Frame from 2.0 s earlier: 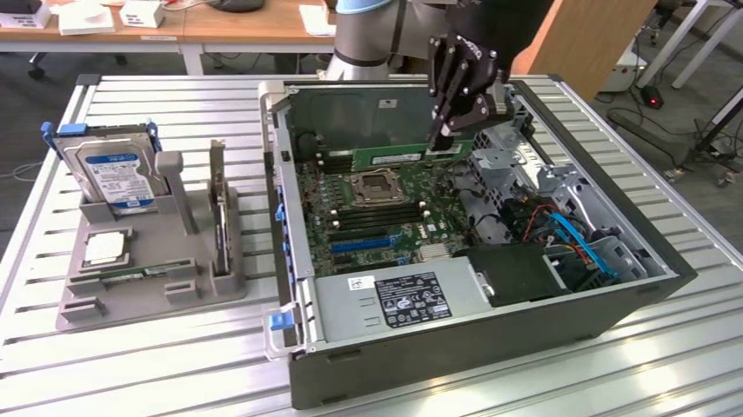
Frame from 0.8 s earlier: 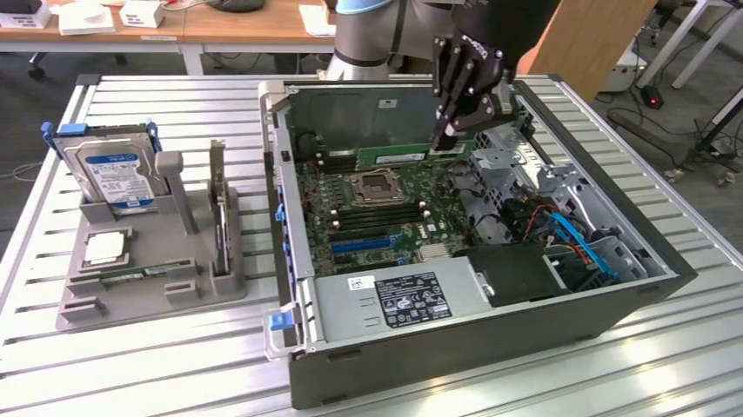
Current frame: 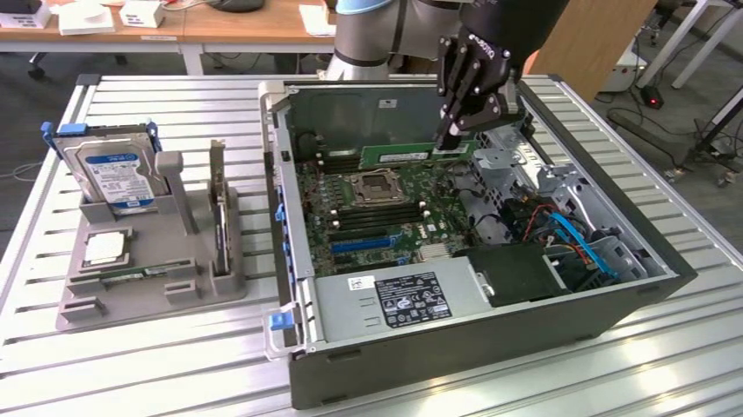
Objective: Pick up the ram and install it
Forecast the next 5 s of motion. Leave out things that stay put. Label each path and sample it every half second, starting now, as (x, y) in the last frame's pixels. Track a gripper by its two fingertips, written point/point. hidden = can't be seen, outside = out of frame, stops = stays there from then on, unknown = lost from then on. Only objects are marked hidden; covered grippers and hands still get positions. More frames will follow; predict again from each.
green RAM stick: (419, 152) (417, 150) (415, 146) (412, 140) (410, 137) (408, 133) (407, 129) (405, 127) (404, 132) (403, 137) (401, 142)
gripper: (443, 145)/(443, 145) (442, 144)/(443, 144) (438, 138)/(438, 139) (434, 132)/(434, 133) (430, 126)/(430, 126) (426, 120)/(426, 120) (424, 117)/(424, 118) (424, 119)/(424, 119) (422, 125)/(422, 125) (421, 131)/(421, 131) (419, 137)/(419, 137)

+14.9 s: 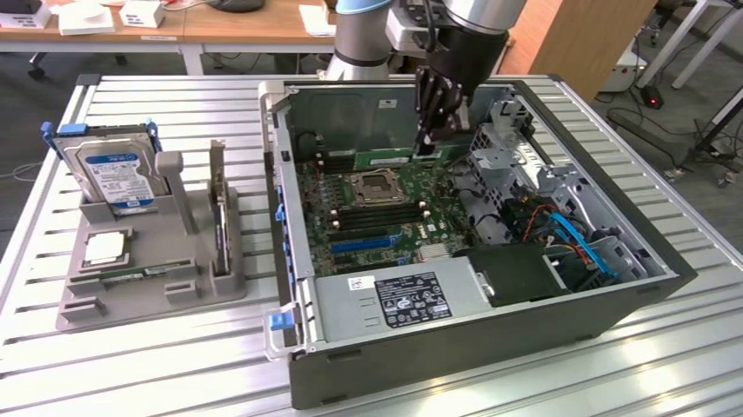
green RAM stick: (401, 158) (400, 160) (399, 163) (399, 166) (398, 169) (398, 171) (397, 176) stops
gripper: (421, 151)/(421, 152) (420, 153)/(421, 154) (419, 156)/(420, 156) (418, 159)/(419, 160) (417, 163)/(417, 163) (416, 166)/(416, 166) (415, 170)/(415, 170) stops

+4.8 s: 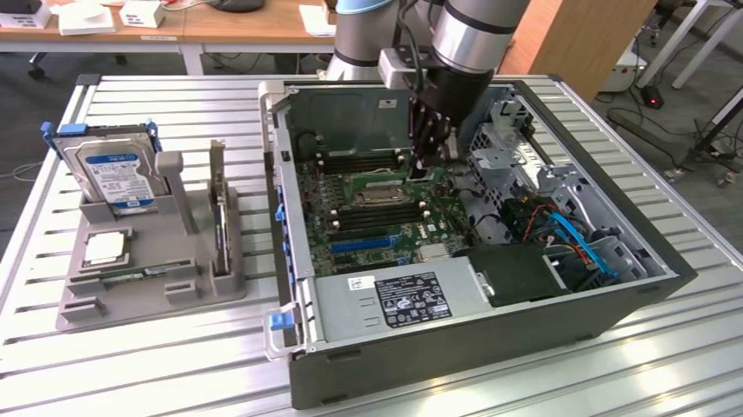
green RAM stick: (396, 180) (396, 181) (396, 183) (395, 185) (395, 187) (394, 189) (393, 191) (393, 193) (392, 195) stops
gripper: (414, 175)/(414, 175) (415, 177)/(415, 177) (415, 177)/(415, 177) (414, 178)/(414, 179) (413, 181)/(414, 182) (413, 183)/(413, 184) (412, 185)/(412, 186) (412, 188)/(412, 188) (411, 190)/(411, 191) stops

